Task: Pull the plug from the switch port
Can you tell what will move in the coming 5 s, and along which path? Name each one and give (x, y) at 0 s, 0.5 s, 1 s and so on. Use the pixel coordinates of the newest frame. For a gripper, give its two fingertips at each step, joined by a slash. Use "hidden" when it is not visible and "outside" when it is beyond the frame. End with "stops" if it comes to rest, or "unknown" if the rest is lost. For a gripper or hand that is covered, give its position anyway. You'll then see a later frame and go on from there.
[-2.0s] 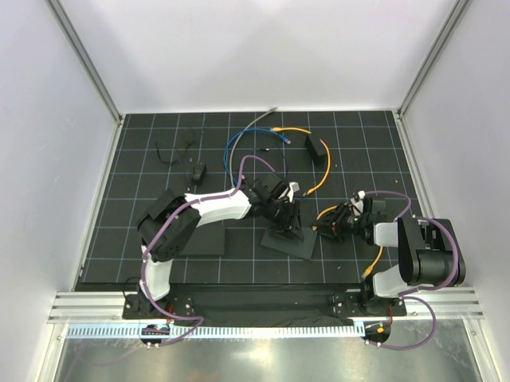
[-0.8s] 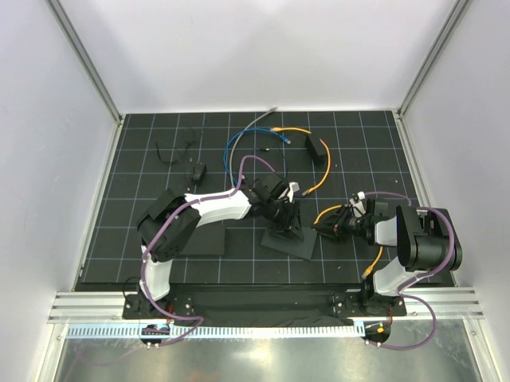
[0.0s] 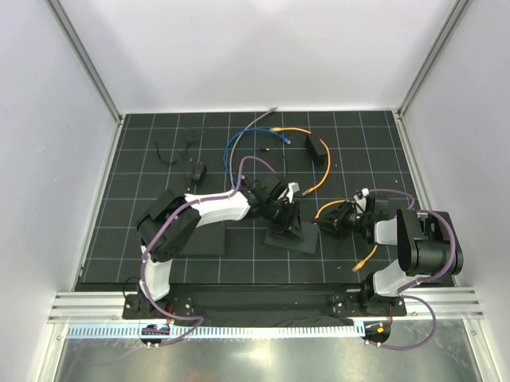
right gripper: (314, 219)/(316, 224) (316, 216)/(319, 221) (309, 227)/(312, 231) (312, 223)/(313, 232) (310, 224)/(311, 232) (308, 227)/(310, 232) (310, 225)/(312, 230) (317, 215)/(319, 220) (319, 208)/(326, 218) (310, 213)/(318, 222) (310, 214)/(316, 220)

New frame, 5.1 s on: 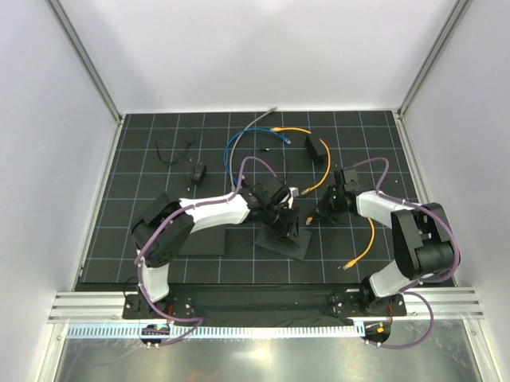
black network switch: (284, 239) (284, 239) (284, 239) (284, 239) (284, 239) (284, 239) (284, 239) (285, 238) (292, 238) (299, 239) (300, 241)
orange ethernet cable: (344, 230) (356, 192) (337, 162) (331, 150) (326, 152) stops
left gripper: (287, 244)/(299, 246) (276, 242)/(289, 244) (257, 236)/(271, 237) (249, 243)/(262, 246) (244, 256)/(257, 255) (249, 264)/(264, 259) (253, 267)/(269, 260) (261, 260)/(276, 253) (269, 256)/(281, 253) (274, 252)/(285, 253) (272, 239)/(286, 238)
right gripper: (312, 214)/(316, 219) (331, 164)/(335, 169) (315, 137)/(318, 141) (308, 119)/(311, 125) (312, 138)/(321, 150) (313, 179)/(324, 189) (307, 216)/(315, 225) (303, 224)/(312, 230) (308, 231)/(316, 239) (315, 239)/(323, 248) (316, 249)/(323, 258)

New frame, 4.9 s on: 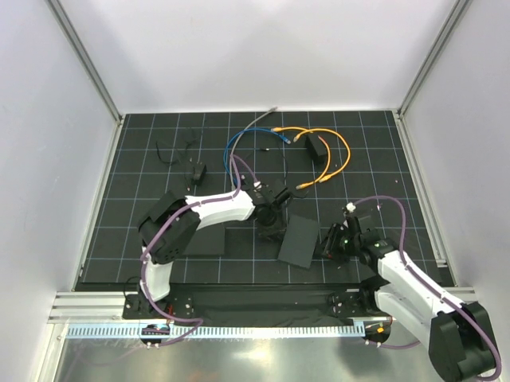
black network switch: (199, 240) (199, 240) (199, 240) (199, 240) (199, 240) (199, 240) (199, 240) (200, 239) (204, 235) (214, 240) (217, 240)
left gripper: (268, 241)/(282, 240) (290, 229)/(305, 229) (290, 218)/(305, 217) (245, 220)/(260, 214) (199, 254)/(212, 242) (186, 269)/(203, 253) (184, 271)/(204, 254) (186, 265)/(204, 247) (191, 244)/(212, 228) (201, 231)/(220, 218) (190, 233)/(207, 222)
right gripper: (318, 248)/(324, 258) (309, 250)/(318, 258) (304, 244)/(314, 251) (289, 222)/(297, 230) (243, 211)/(248, 216) (213, 217)/(220, 220) (210, 220)/(217, 221) (214, 225)/(221, 227) (218, 236)/(226, 242) (217, 255)/(226, 257) (227, 247)/(236, 250)

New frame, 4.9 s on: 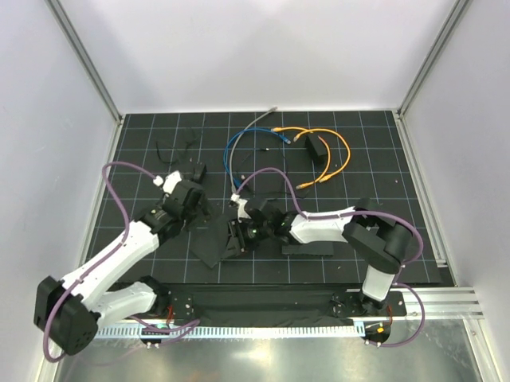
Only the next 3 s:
left gripper: (194, 226)/(211, 216) (179, 256)/(198, 240) (183, 275)/(202, 252) (185, 264)/(206, 240) (185, 243)/(208, 225) (187, 235)/(210, 218) (191, 232)/(215, 213)
right gripper: (221, 255)/(230, 257) (238, 228)/(246, 231) (232, 226)/(240, 226) (234, 231)/(244, 232) (234, 238)/(243, 240) (236, 239)/(245, 242) (258, 234)/(264, 243)

